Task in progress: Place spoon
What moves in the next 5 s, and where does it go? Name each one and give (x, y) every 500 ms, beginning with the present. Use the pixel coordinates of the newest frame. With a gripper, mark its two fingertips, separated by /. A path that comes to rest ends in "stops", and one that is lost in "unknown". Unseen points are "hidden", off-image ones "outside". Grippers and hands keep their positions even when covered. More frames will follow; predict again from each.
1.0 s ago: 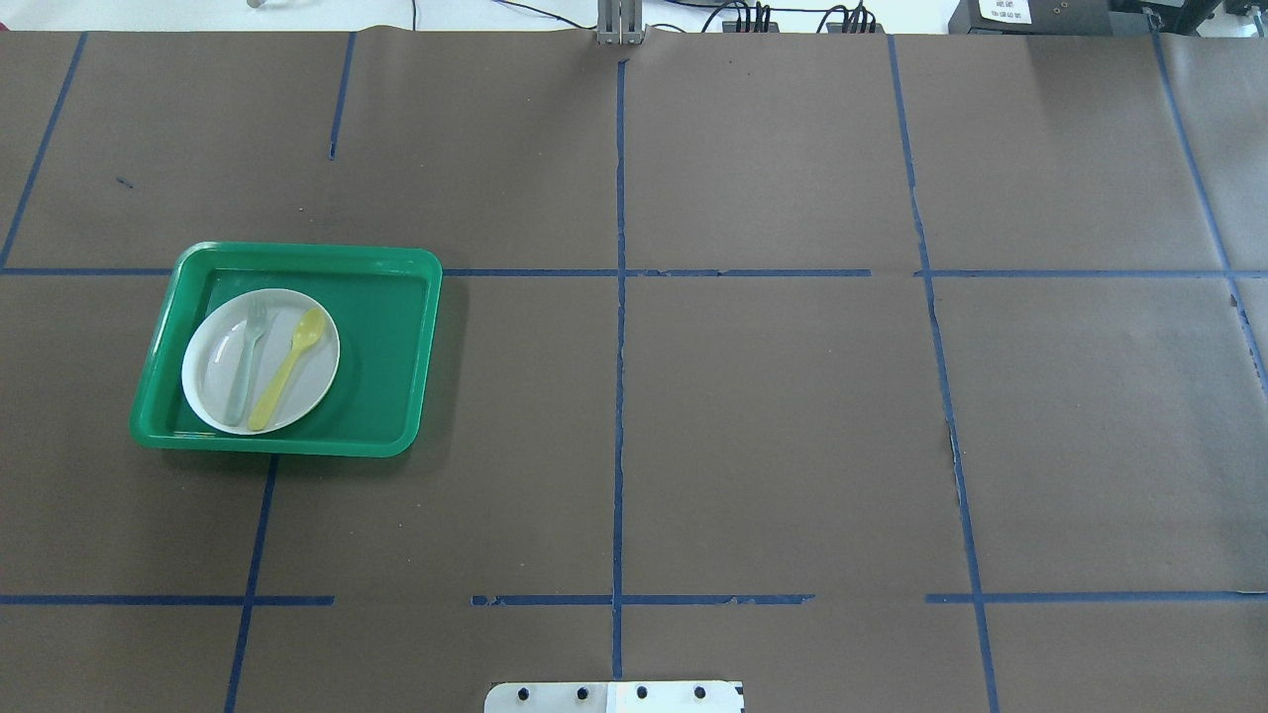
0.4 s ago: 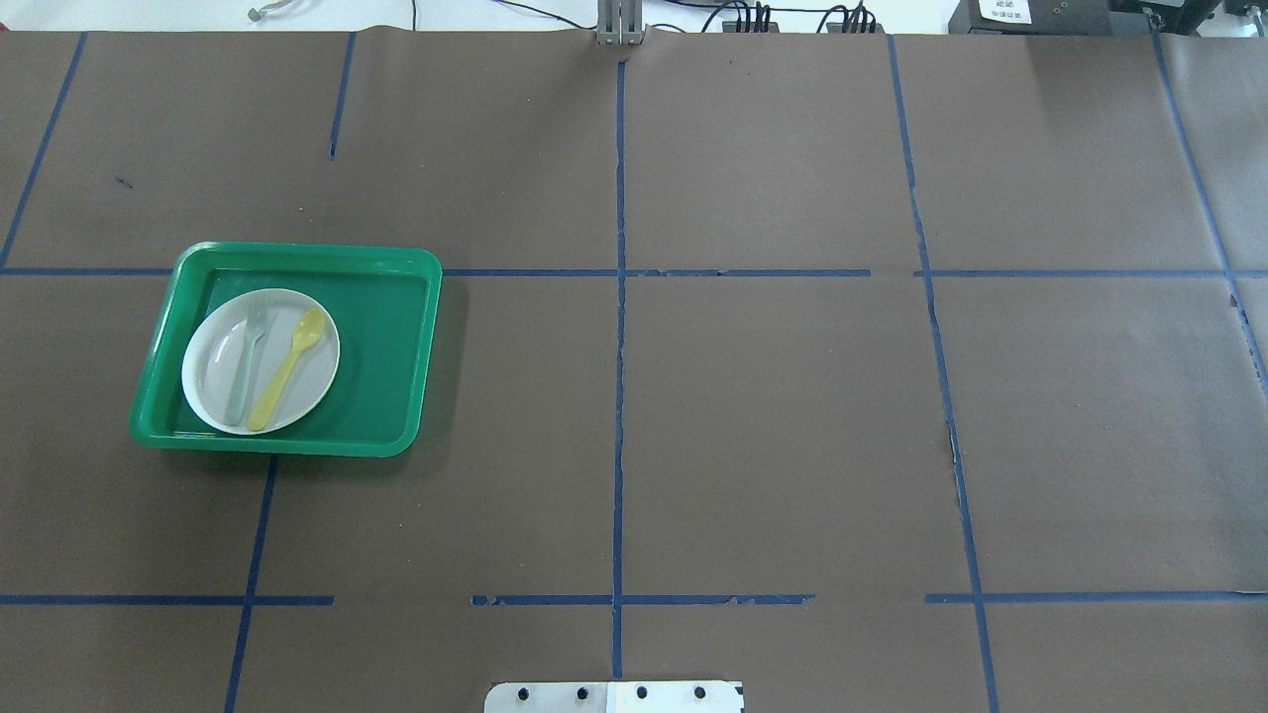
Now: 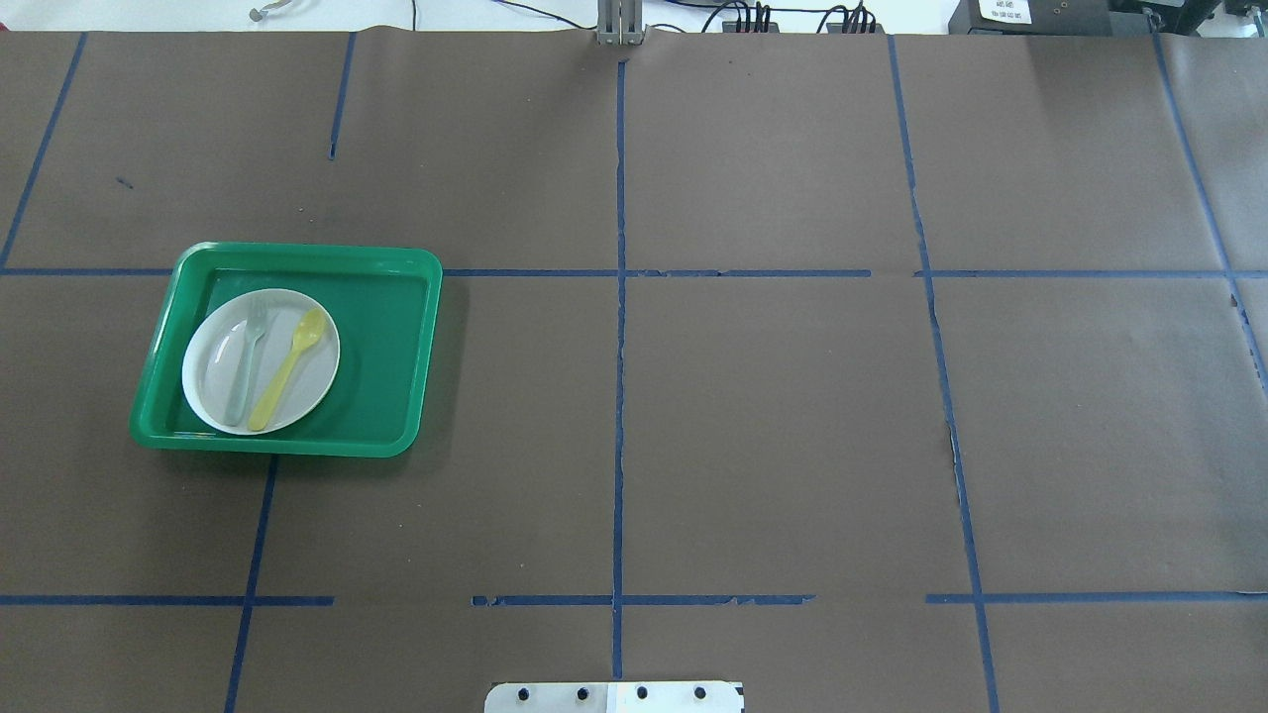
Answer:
yellow plastic spoon: (289, 364) (289, 364) (289, 364) (289, 364) (289, 364) (290, 362) (291, 354) (293, 346) (327, 336) (371, 346) (384, 347)
robot's left gripper: outside (54, 253)/(116, 268) (202, 308)/(257, 326) (257, 354)/(296, 369) (275, 361)/(311, 377) (286, 365)/(321, 381) (298, 372)/(307, 377) (293, 358)/(303, 361) (336, 341)/(348, 342) (378, 353)/(389, 354) (376, 344)/(399, 345)

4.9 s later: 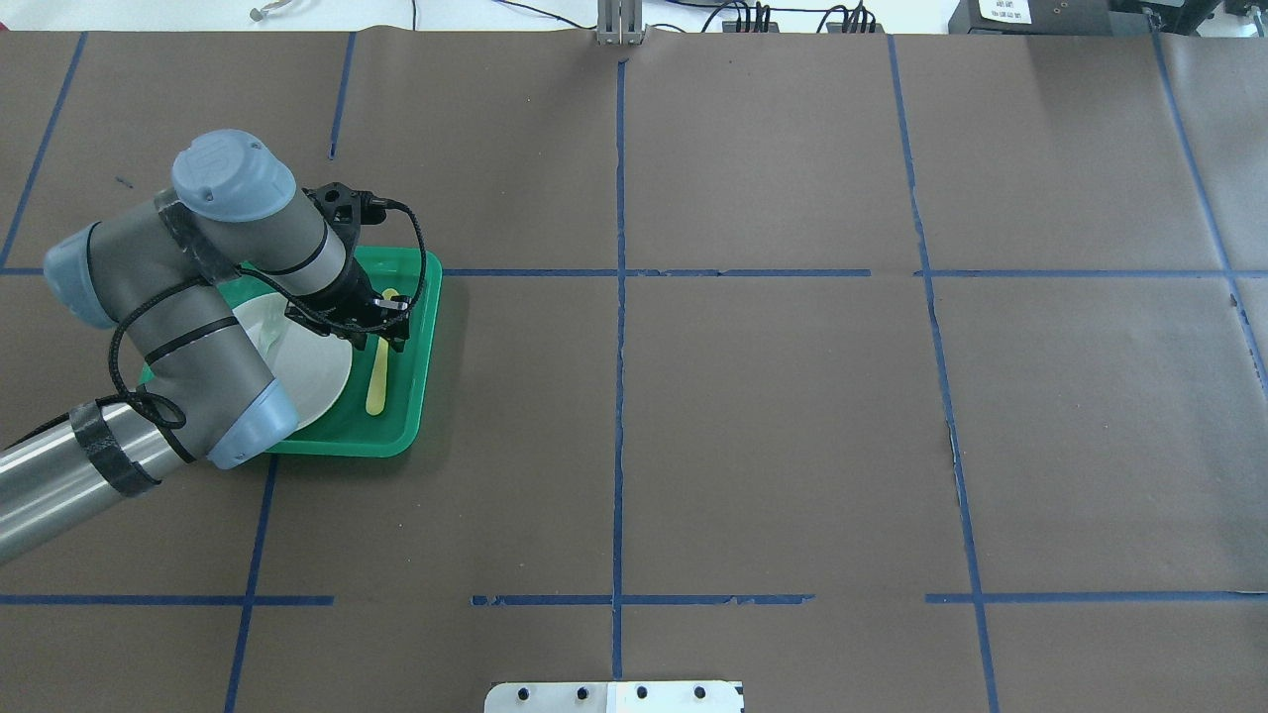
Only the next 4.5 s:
robot's left gripper: (383, 352)/(397, 353) (306, 260)/(365, 260) (90, 162)/(154, 168) outside outside outside outside outside outside outside

